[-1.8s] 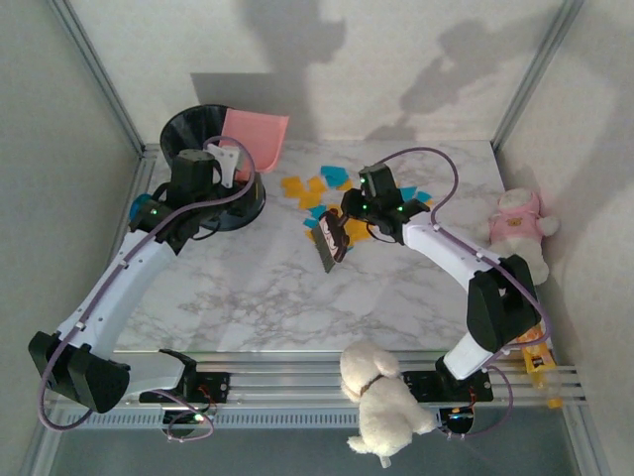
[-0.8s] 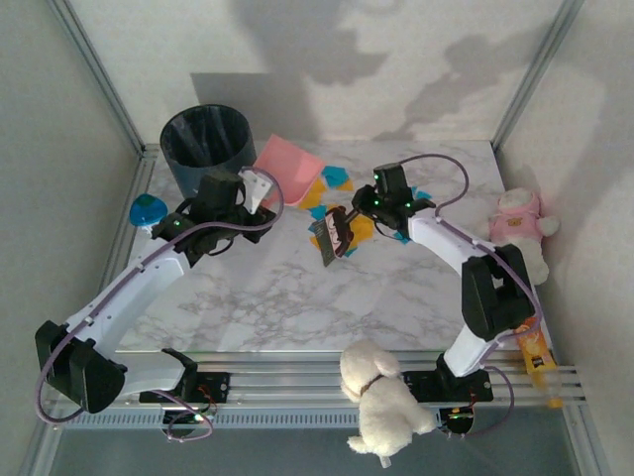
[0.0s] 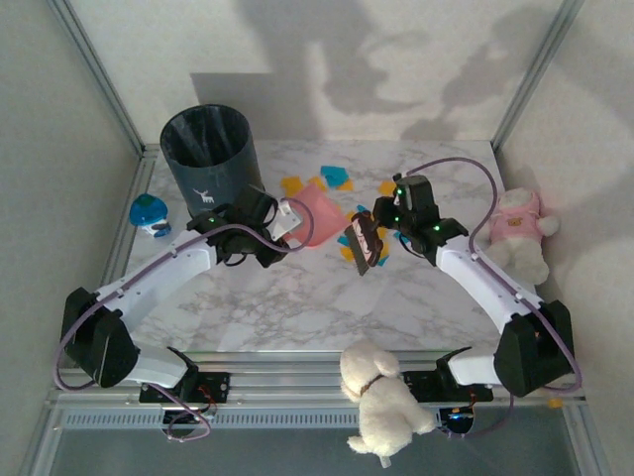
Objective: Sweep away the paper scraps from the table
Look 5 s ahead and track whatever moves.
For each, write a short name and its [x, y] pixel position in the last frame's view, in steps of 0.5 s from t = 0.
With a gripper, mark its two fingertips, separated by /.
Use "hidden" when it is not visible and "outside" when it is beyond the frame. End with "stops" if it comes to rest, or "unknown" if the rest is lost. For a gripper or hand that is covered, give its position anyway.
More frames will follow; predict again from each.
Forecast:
pink dustpan: [312, 216] [314, 248] [314, 268] [317, 267] [320, 266] stops
brown hand brush: [366, 239] [387, 237] [408, 244] [405, 245] [398, 245] [385, 245] [369, 247] [367, 245] [385, 233] [378, 237] [370, 240]
blue paper scrap: [379, 260] [379, 260] [379, 260] [379, 260] [378, 260] [368, 263] [359, 269] stops
blue paper scrap: [403, 236] [403, 236] [403, 236] hidden hidden hidden hidden hidden [362, 247] [357, 248] [353, 249]
orange paper scrap: [348, 252] [350, 252] [350, 252] [350, 252] [349, 252] [340, 253] [335, 259] stops
orange paper scrap: [369, 248] [369, 248] [369, 248] [369, 248] [368, 249] [359, 252] [351, 261] stops
orange paper scrap: [373, 231] [373, 231] [373, 231] [373, 231] [372, 230] [361, 226] [347, 222] [348, 222] [350, 227] [346, 227] [343, 226]
robot's left gripper: [279, 242]/[285, 248] [280, 265]/[284, 272] [278, 280]/[281, 286] [283, 276]/[286, 282] [286, 273]/[290, 280] stops
robot's right gripper: [380, 206]/[388, 208] [395, 204]/[404, 204] [410, 206]/[419, 207] [404, 208]/[413, 208] [396, 209]/[405, 208] [382, 211]/[390, 210] [368, 214]/[376, 213] [367, 212]/[375, 211] [389, 200]/[398, 200] [388, 207]/[397, 207] [371, 210]/[379, 210]

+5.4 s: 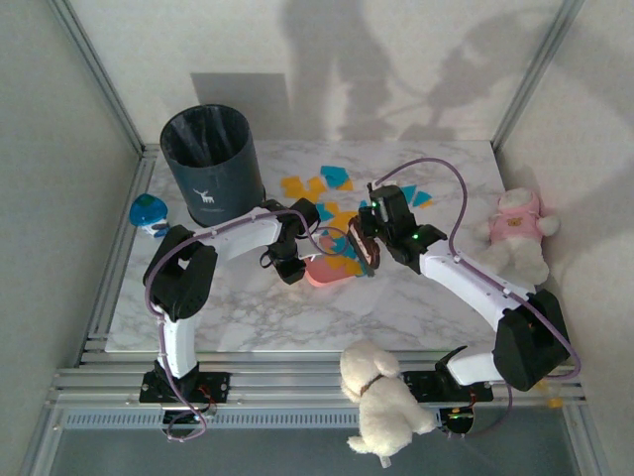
pink dustpan: [324, 263] [323, 263] [323, 263] [319, 263] [317, 262] [319, 259] [320, 255] [320, 255] [320, 255] [319, 257] [326, 239]
brown hand brush: [364, 243] [356, 250] [355, 252] [362, 239] [364, 231] [358, 231] [352, 231] [345, 236] [348, 237] [360, 232] [389, 236]
blue paper scrap: [360, 270] [344, 280] stops
blue paper scrap: [338, 243] [333, 248] [331, 251] [328, 253] [326, 254] [325, 253] [323, 253] [320, 254] [317, 254] [316, 256] [326, 236]
blue paper scrap: [350, 250] [339, 258] [337, 261] [334, 261] [332, 260] [331, 257] [329, 254] [325, 254] [322, 254] [321, 255] [333, 234]
orange paper scrap: [335, 261] [325, 266] [319, 267] [317, 267] [315, 266] [313, 264] [312, 261] [311, 262] [311, 263] [310, 265] [319, 245]
orange paper scrap: [351, 266] [339, 271] [335, 272] [331, 272] [328, 270] [327, 267] [326, 264] [325, 264] [325, 264] [325, 266] [336, 247]
orange paper scrap: [340, 226] [340, 226] [340, 226] [342, 229] [341, 232] [335, 234] [328, 237] [321, 236] [318, 236] [317, 239] [322, 225]
robot's left gripper: [289, 273]/[293, 279] [288, 275]/[292, 281] [289, 274]/[292, 280] [287, 277]/[291, 283] [283, 275]/[287, 280] [284, 271]/[288, 276] [285, 270]/[289, 275] [285, 270]/[290, 275] [286, 270]/[290, 275] [285, 271]/[289, 276] [292, 257]/[296, 263]
robot's right gripper: [365, 213]/[374, 212] [356, 218]/[365, 217] [355, 220]/[363, 218] [366, 211]/[375, 211] [367, 196]/[375, 196] [363, 196]/[372, 195] [348, 200]/[356, 198] [339, 203]/[347, 201] [345, 204]/[353, 203] [362, 199]/[371, 198] [397, 202]/[406, 203]

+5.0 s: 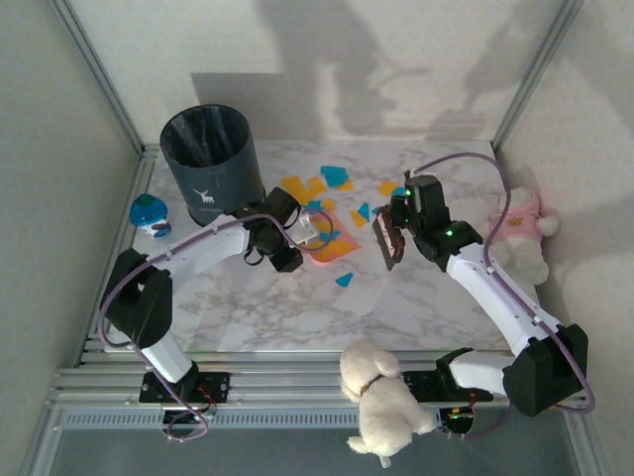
pink dustpan: [326, 239] [334, 206] [317, 167] [295, 139] [269, 113] [242, 102] [226, 102] [220, 103] [219, 106] [214, 106] [214, 103]
blue paper scrap: [326, 236] [333, 205] [313, 167] [290, 140] [264, 115] [239, 108] hidden hidden hidden hidden hidden
blue paper scrap: [333, 234] [342, 201] [322, 161] [299, 132] [272, 106] [243, 99] hidden hidden hidden hidden hidden
orange paper scrap: [319, 245] [329, 220] [312, 181] [291, 153] [266, 127] [240, 120] [220, 122] hidden hidden hidden hidden
orange paper scrap: [336, 247] [345, 215] [326, 175] [303, 146] [275, 121] [246, 113] hidden hidden hidden hidden hidden
orange paper scrap: [322, 225] [335, 194] [313, 156] [289, 129] [263, 104] [236, 97] hidden hidden hidden hidden hidden
robot's left gripper: [292, 257]/[296, 263] [303, 232]/[308, 238] [297, 202]/[303, 206] [292, 181]/[299, 182] [272, 155]/[278, 154] [257, 145]/[261, 141] [244, 140]/[246, 135] [242, 133]/[242, 128] [244, 137]/[242, 131] stops

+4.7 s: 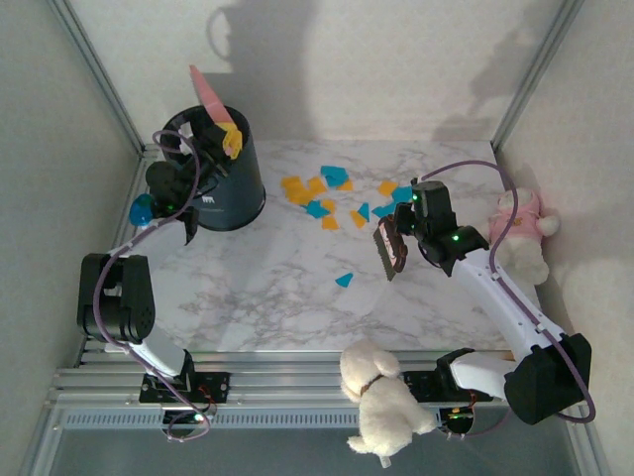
pink dustpan: [212, 105] [215, 102] [232, 108] [261, 132] [279, 147] [295, 163] [297, 173] [300, 180] [307, 190] [319, 210] [336, 242]
brown hand brush: [391, 245] [390, 245] [369, 250] [349, 261] [355, 260] [387, 240] [390, 233] [372, 215] [375, 214] [391, 222] [413, 224]
blue paper scrap: [344, 280] [344, 280] [344, 280] [344, 280] hidden hidden [404, 253] stops
orange paper scrap: [358, 218] [358, 218] [358, 218] [358, 218] [358, 218] [358, 218] [358, 218] hidden hidden hidden [386, 230]
blue paper scrap: [382, 211] [382, 211] [382, 211] hidden hidden [382, 211] [382, 211] [387, 210] [389, 209] hidden [396, 218]
robot's left gripper: [239, 133]/[235, 127] [239, 137]/[239, 131] [246, 151]/[251, 148] [260, 175]/[268, 175] [266, 186]/[273, 188] [278, 201]/[285, 204] [277, 207]/[284, 211] [277, 216]/[284, 220] [279, 221]/[286, 225] [288, 235]/[294, 241] [301, 259]/[305, 266]
robot's right gripper: [402, 210]/[411, 212] [401, 210]/[410, 211] [381, 212]/[389, 212] [357, 226]/[364, 226] [361, 225]/[368, 224] [397, 209]/[406, 209] [409, 203]/[417, 205] [388, 181]/[395, 184] [397, 182]/[403, 186] [414, 192]/[421, 196] [426, 189]/[435, 191]

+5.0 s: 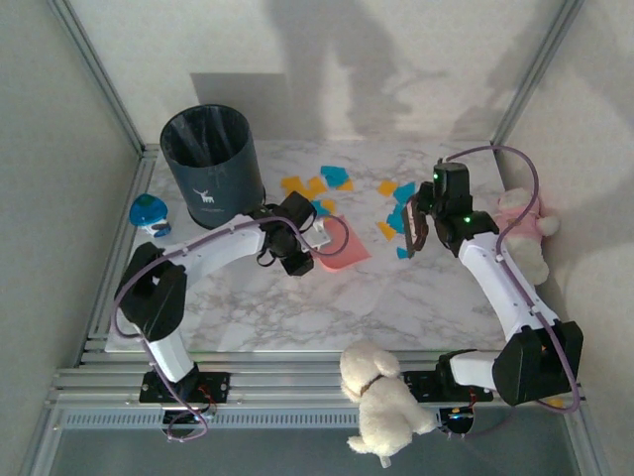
pink dustpan: [338, 244] [346, 256] [350, 262] [352, 261] [353, 260] [353, 256] [352, 250] [352, 247] stops
brown hand brush: [415, 224] [433, 243] [424, 248] [401, 247] [387, 251] [401, 240] [426, 221] [446, 203] [443, 191] [431, 185] [412, 190]
blue paper scrap: [404, 253] [404, 253] [398, 253] [384, 255] [369, 254] [363, 249] [360, 243] stops
orange paper scrap: [386, 230] [386, 230] [384, 229] [378, 227] [375, 225] stops
blue paper scrap: [404, 193] [404, 193] [404, 193] [404, 193] hidden hidden hidden [404, 193] [404, 193] [401, 194] [386, 199]
blue paper scrap: hidden [421, 198] [421, 198] hidden hidden hidden hidden [421, 198] [421, 198] [417, 199] [399, 204]
robot's left gripper: [302, 261]/[307, 267] [313, 266]/[316, 272] [316, 271]/[319, 277] [318, 269]/[321, 275] [317, 269]/[321, 276] [315, 264]/[319, 270] [316, 259]/[320, 265] stops
robot's right gripper: [428, 190]/[437, 192] [442, 205]/[451, 207] [432, 213]/[441, 214] [404, 215]/[412, 215] [386, 218]/[395, 218] [407, 213]/[416, 214] [444, 188]/[453, 191] [461, 169]/[469, 173] [455, 157]/[463, 159] [433, 150]/[441, 151] [407, 162]/[415, 161]

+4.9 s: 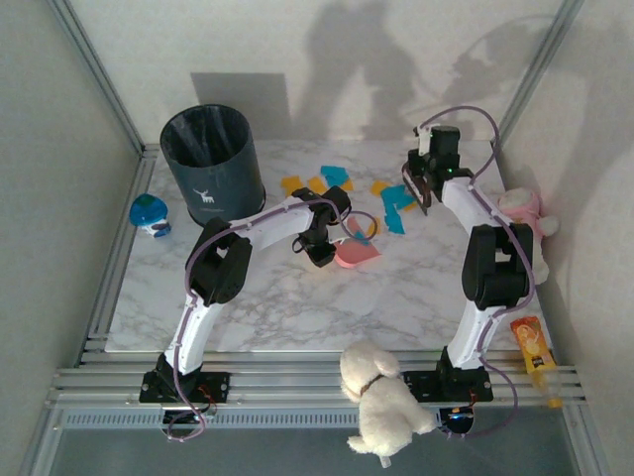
pink dustpan: [354, 245] [354, 245] [353, 245] [353, 245] [352, 246] [352, 247] [351, 248] [348, 250] [345, 252] [341, 253] [335, 250]
brown hand brush: [417, 184] [399, 205] [393, 219] [387, 226] [393, 229] [411, 239] [404, 239] [396, 236] [389, 233] [383, 228] [379, 215]
blue paper scrap: [361, 238] [361, 238] [358, 241] [354, 246] [350, 249] [350, 251] [350, 252] [344, 255] [338, 258] [333, 259] [326, 256]
orange paper scrap: [373, 227] [371, 230] [366, 235] [364, 242] [360, 247] [360, 249] [359, 251] [353, 256] [347, 262] [341, 265] [334, 262]
blue paper scrap: [393, 220] [387, 229] [382, 239] [379, 241] [382, 240] [384, 239] [381, 240] [367, 246] [353, 252] [340, 256] [334, 252]
blue paper scrap: [392, 195] [369, 207] [360, 215] [356, 216] [356, 218] [356, 219] [355, 220] [354, 221] stops
blue paper scrap: [404, 200] [383, 215] [373, 225] [364, 230] [361, 233] [361, 235] [360, 236] [358, 233] [355, 230] stops
robot's left gripper: [318, 256]/[322, 262] [318, 256]/[322, 262] [317, 257]/[322, 263] [317, 257]/[322, 263] [315, 261]/[320, 267] [316, 263]/[320, 269] [317, 264]/[321, 270] [317, 264]/[321, 270] [315, 266]/[319, 272] [307, 269]/[312, 275] [298, 266]/[303, 271]
robot's right gripper: [414, 156]/[422, 155] [395, 175]/[403, 173] [388, 189]/[396, 188] [381, 196]/[388, 194] [390, 194]/[399, 192] [409, 203]/[418, 203] [396, 206]/[405, 206] [380, 213]/[388, 212] [384, 212]/[393, 211] [385, 194]/[394, 193] [379, 178]/[387, 177]

